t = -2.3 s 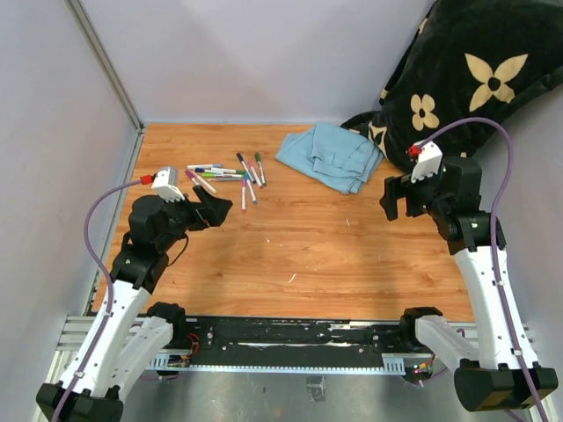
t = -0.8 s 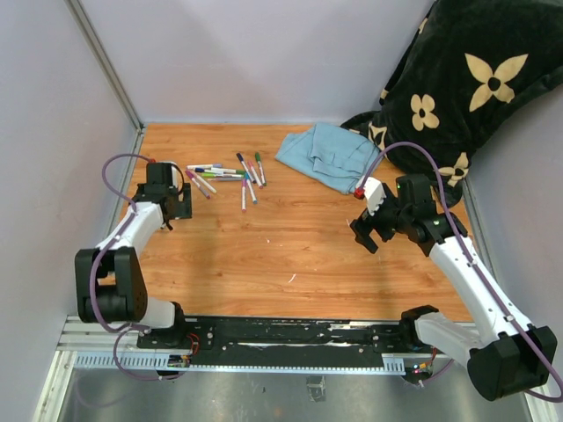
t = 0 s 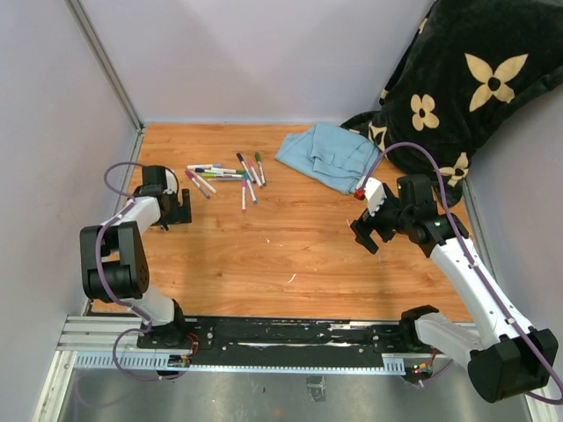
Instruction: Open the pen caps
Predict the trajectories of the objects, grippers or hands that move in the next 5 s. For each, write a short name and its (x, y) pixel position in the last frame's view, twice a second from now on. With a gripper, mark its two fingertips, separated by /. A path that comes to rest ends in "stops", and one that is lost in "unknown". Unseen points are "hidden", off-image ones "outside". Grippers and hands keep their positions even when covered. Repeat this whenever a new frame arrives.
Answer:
white pen with black tip: hidden hidden (179, 214) (189, 216) (210, 221) (246, 231) (282, 241) (295, 241) (302, 238) (308, 235) (318, 232)
black pen cap: hidden hidden hidden hidden (209, 207) (245, 217) (281, 226) (293, 225) (298, 222) (303, 219) (313, 216)
robot's left gripper: (158, 224)/(186, 221) (164, 223)/(185, 220) (174, 221)/(182, 220) (183, 221)/(184, 221) (207, 221)/(209, 220) (259, 242)/(260, 242) (286, 251)/(287, 251) (299, 248)/(300, 248) (305, 245)/(307, 245) (310, 243)/(312, 243) (319, 239)/(321, 239)
robot's right gripper: (356, 239)/(375, 213) (356, 239)/(375, 213) (356, 239)/(375, 213) (354, 241)/(372, 214) (346, 248)/(359, 220) (333, 257)/(340, 229) (327, 252)/(331, 226) (327, 239)/(334, 221) (329, 231)/(337, 218) (329, 229)/(336, 218) (331, 223)/(338, 217)

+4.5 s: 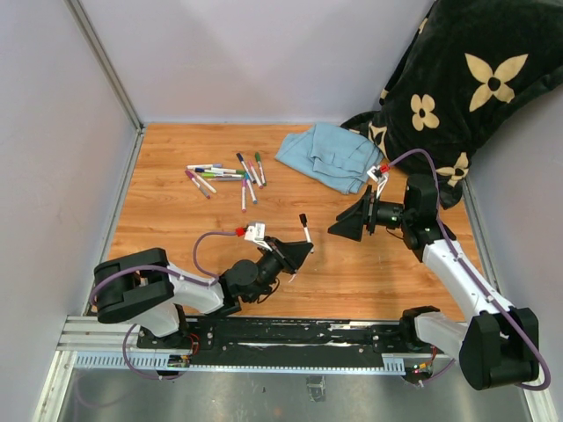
white pen with black tip: (308, 235) (318, 232) (329, 231) (333, 233) (333, 233) (333, 235) (334, 237) stops
black pen cap: (304, 219) (313, 216) (324, 215) (329, 216) (327, 216) (326, 219) (327, 222) (328, 226) (328, 228) (328, 227) hidden
robot's left gripper: (310, 242)/(312, 243) (320, 239)/(322, 239) (331, 239)/(333, 239) (336, 240)/(338, 240) (335, 240)/(336, 240) (321, 247)/(329, 249) (301, 241)/(313, 250) (275, 229)/(288, 244) (296, 217)/(311, 227) (322, 217)/(335, 220) (328, 222)/(336, 223)
robot's right gripper: (329, 228)/(336, 218) (331, 223)/(338, 217) (330, 224)/(335, 221) (325, 228)/(328, 226) (322, 233)/(324, 232) (323, 236)/(324, 235) (327, 236)/(327, 235) (328, 241)/(328, 240) stops

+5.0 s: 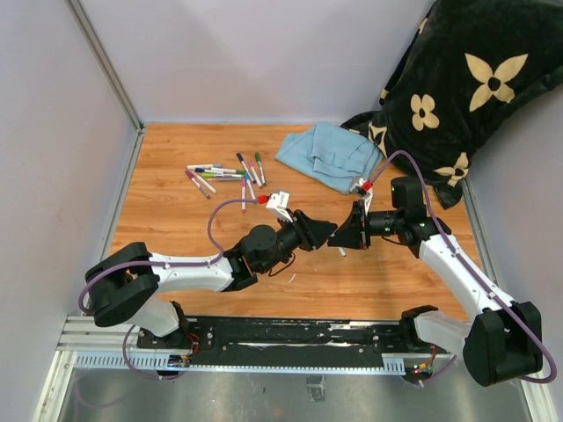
white pen with black tip: (336, 240) (336, 237) (341, 240) (345, 244) (351, 243) (370, 239) stops
robot's left gripper: (329, 222)/(336, 223) (331, 218)/(333, 218) (307, 188)/(308, 188) (289, 178)/(291, 177) (313, 203)/(315, 201) (330, 200)/(331, 198) (327, 202)/(334, 195) (312, 190)/(324, 182) (255, 203)/(280, 208) (238, 216)/(264, 220) (227, 204)/(251, 206)
robot's right gripper: (328, 242)/(329, 240) (328, 242)/(328, 238) (325, 240)/(325, 238) (333, 241)/(334, 240) (348, 245)/(349, 244) (367, 243)/(369, 241) (367, 243)/(371, 240) (367, 242)/(377, 236) (363, 236)/(373, 226) stops

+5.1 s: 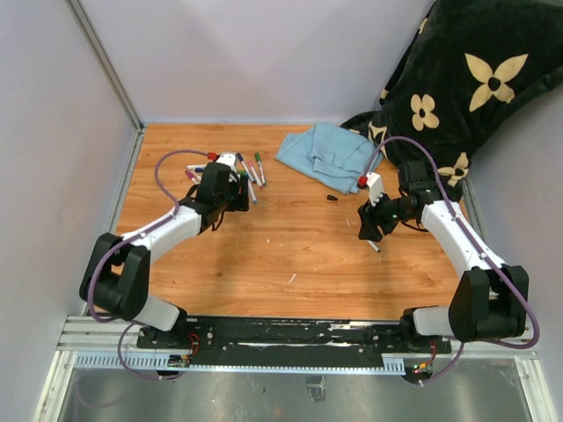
white pen with pink tip: (244, 196) (244, 196) (244, 196) (241, 205) (239, 219) (238, 225) (241, 229) (253, 232) (271, 231) (288, 230) (304, 225)
pink pen cap: hidden hidden hidden hidden hidden hidden (247, 215) (255, 215) (270, 213) (284, 212) (296, 207)
robot's left gripper: (227, 197)/(247, 199) (238, 190)/(248, 191) (239, 198)/(246, 199) (242, 200)/(245, 200) (234, 229)/(240, 229) (235, 222)/(242, 222) (237, 225)/(240, 225) (259, 224)/(261, 224) (280, 227)/(282, 228) (286, 225)/(288, 225) (300, 220)/(301, 221)
robot's right gripper: (360, 236)/(368, 225) (360, 236)/(368, 225) (360, 236)/(369, 225) (360, 236)/(368, 225) (359, 237)/(367, 225) (358, 236)/(367, 225) (357, 235)/(365, 224) (348, 234)/(354, 220) (336, 227)/(340, 211) (330, 239)/(332, 223) (319, 239)/(323, 226)

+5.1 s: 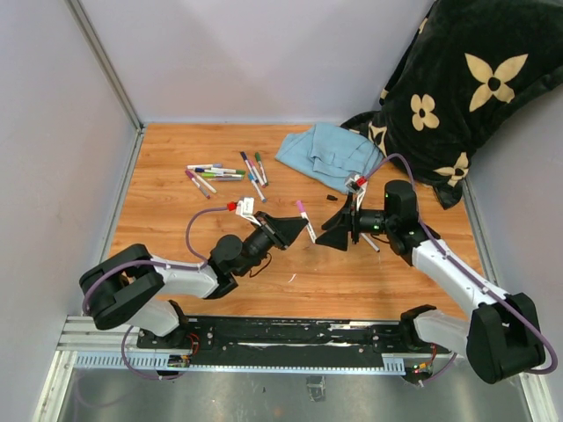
white pen with pink tip: (308, 223) (314, 222) (321, 221) (327, 230) (331, 237) (331, 238) (330, 238) stops
pink pen cap: (300, 206) (307, 205) (314, 205) (317, 215) (319, 222) (318, 223) stops
robot's left gripper: (306, 219)/(307, 219) (318, 221)/(319, 221) (295, 221)/(305, 228) (278, 227)/(293, 239) (280, 233)/(293, 243) (279, 234)/(290, 244) (281, 233)/(290, 243) (284, 232)/(292, 242) (280, 231)/(288, 242) (282, 232)/(290, 241) (292, 223)/(300, 230)
robot's right gripper: (316, 240)/(321, 227) (316, 236)/(317, 235) (318, 235)/(318, 233) (326, 245)/(327, 242) (329, 247)/(329, 245) (328, 248)/(328, 246) (327, 249)/(327, 247) (327, 250)/(327, 247) stops

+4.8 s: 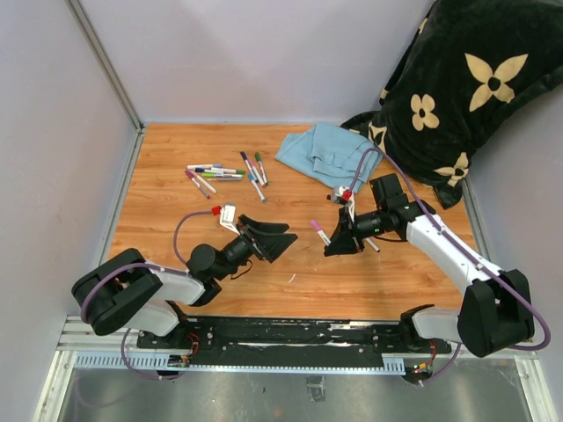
white pen with pink tip: (326, 240) (325, 240) (323, 238) (318, 232) (319, 243) (338, 248) (358, 246) (364, 248) stops
pink pen cap: (315, 225) (314, 225) (312, 222) (305, 216) hidden hidden hidden hidden hidden hidden hidden
robot's left gripper: (288, 225)/(296, 234) (304, 218)/(312, 225) (320, 221)/(320, 222) (310, 213)/(311, 213) (256, 163)/(257, 163) (246, 192)/(246, 192) (243, 215)/(244, 215) (245, 218)/(246, 218) (249, 222)/(249, 222) (263, 232)/(264, 232) (296, 237)/(297, 236)
robot's right gripper: (324, 252)/(324, 250) (324, 252)/(323, 250) (324, 253)/(324, 251) (317, 247)/(317, 244) (317, 258)/(317, 256) (345, 256)/(346, 254) (369, 256)/(371, 254) (370, 258)/(373, 255) (369, 259)/(374, 254) (367, 255)/(372, 249) (363, 250)/(369, 243)

